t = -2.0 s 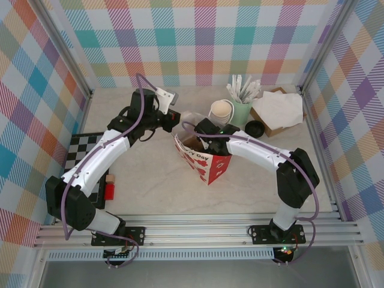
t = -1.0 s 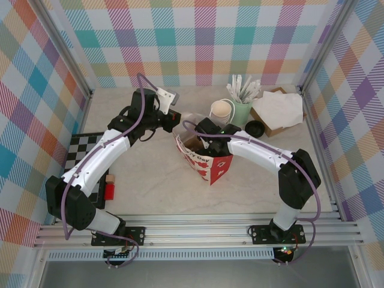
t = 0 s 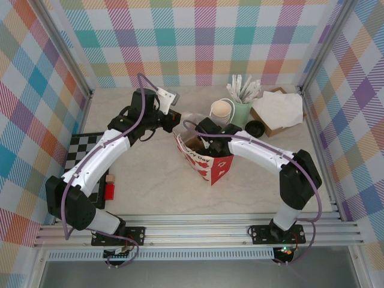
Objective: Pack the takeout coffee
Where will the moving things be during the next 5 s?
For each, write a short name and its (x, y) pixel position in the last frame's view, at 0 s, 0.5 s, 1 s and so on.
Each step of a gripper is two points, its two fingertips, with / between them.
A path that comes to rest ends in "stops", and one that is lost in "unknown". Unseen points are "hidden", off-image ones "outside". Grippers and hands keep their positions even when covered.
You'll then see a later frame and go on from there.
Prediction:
paper bag with red print: (205, 149) (206, 150) (206, 150) (205, 151) (205, 151) (205, 151) (205, 151) (205, 149) (200, 142) (194, 140) (188, 145)
coffee cup with black lid: hidden hidden hidden hidden hidden hidden (209, 159) (209, 158) hidden hidden (199, 155)
robot's left gripper: (181, 116)/(181, 116) (181, 116)/(181, 116) (181, 116)/(181, 116) (182, 117)/(182, 117) (184, 117)/(184, 117) (183, 118)/(183, 118) (183, 117)/(183, 117) (181, 117)/(181, 117) (177, 115)/(177, 115) (161, 116)/(161, 116) (161, 125)/(161, 125)
robot's right gripper: (199, 164)/(218, 156) (199, 164)/(219, 156) (200, 163)/(219, 155) (197, 163)/(216, 154) (197, 163)/(216, 155) (195, 157)/(215, 150) (195, 151)/(216, 143) (192, 142)/(212, 131) (201, 139)/(220, 123) (241, 85)/(261, 87) (232, 97)/(243, 98)

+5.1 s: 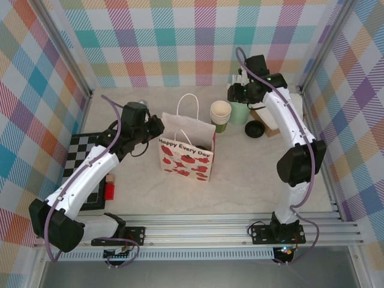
white paper-wrapped straw: hidden (236, 96) (235, 95) (250, 94) (215, 116) hidden hidden hidden hidden hidden hidden
white napkin: (278, 109) (278, 109) (278, 109) (278, 109) (278, 109) (278, 109) (278, 109) (278, 109) (278, 109) (268, 106) (246, 103)
robot's left gripper: (161, 125)/(162, 125) (161, 129)/(161, 129) (168, 130)/(169, 130) (151, 136)/(165, 128) (135, 126)/(154, 114) (141, 129)/(159, 118) (143, 128)/(161, 119) (149, 131)/(167, 125) (149, 130)/(167, 125) (149, 123)/(168, 123) (167, 121)/(178, 141)
robot's right gripper: (231, 97)/(242, 97) (235, 99)/(244, 99) (240, 96)/(240, 96) (262, 88)/(262, 88) (238, 116)/(239, 116) (180, 135)/(189, 131) (258, 109)/(277, 116) (287, 119)/(296, 133) (289, 118)/(290, 119) (299, 91)/(299, 91) (252, 100)/(252, 100)

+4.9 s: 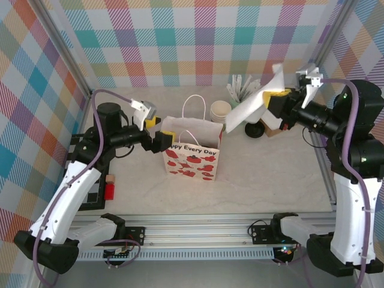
white napkin: (256, 102) (218, 106) (206, 115) (200, 123) (198, 130) (196, 136) (195, 137) (194, 134) (192, 133) (190, 134) (187, 137)
robot's left gripper: (161, 120)/(175, 134) (184, 125)/(189, 142) (186, 137)/(186, 138) (185, 139)/(185, 141) (173, 123)/(182, 147) (176, 114)/(185, 134) (170, 113)/(181, 134) (166, 115)/(176, 130) (165, 115)/(176, 132) (149, 112)/(168, 123) (149, 131)/(167, 129)
robot's right gripper: (264, 93)/(264, 92) (225, 91)/(225, 91) (213, 99)/(213, 99) (196, 107)/(196, 107) (198, 116)/(198, 117) (185, 126)/(185, 127) (171, 122)/(191, 121) (198, 126)/(215, 117) (197, 122)/(197, 121) (193, 130)/(194, 129) (192, 133)/(192, 133)

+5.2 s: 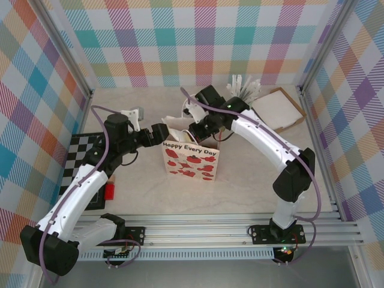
robot's left gripper: (149, 131)/(166, 128) (143, 131)/(162, 126) (132, 130)/(153, 123) (148, 143)/(164, 136) (161, 139)/(173, 132) (163, 138)/(176, 132) (164, 133)/(179, 128) (155, 126)/(172, 123) (91, 140)/(115, 129) (97, 163)/(117, 153) (119, 147)/(139, 143)
robot's right gripper: (191, 137)/(191, 137) (192, 140)/(199, 133) (214, 118)/(237, 107) (219, 141)/(234, 149) (204, 127)/(215, 136) (200, 117)/(209, 126) (202, 114)/(213, 122) (219, 106)/(234, 114) (276, 120)/(296, 133) (267, 142)/(286, 150) (248, 144)/(266, 143)

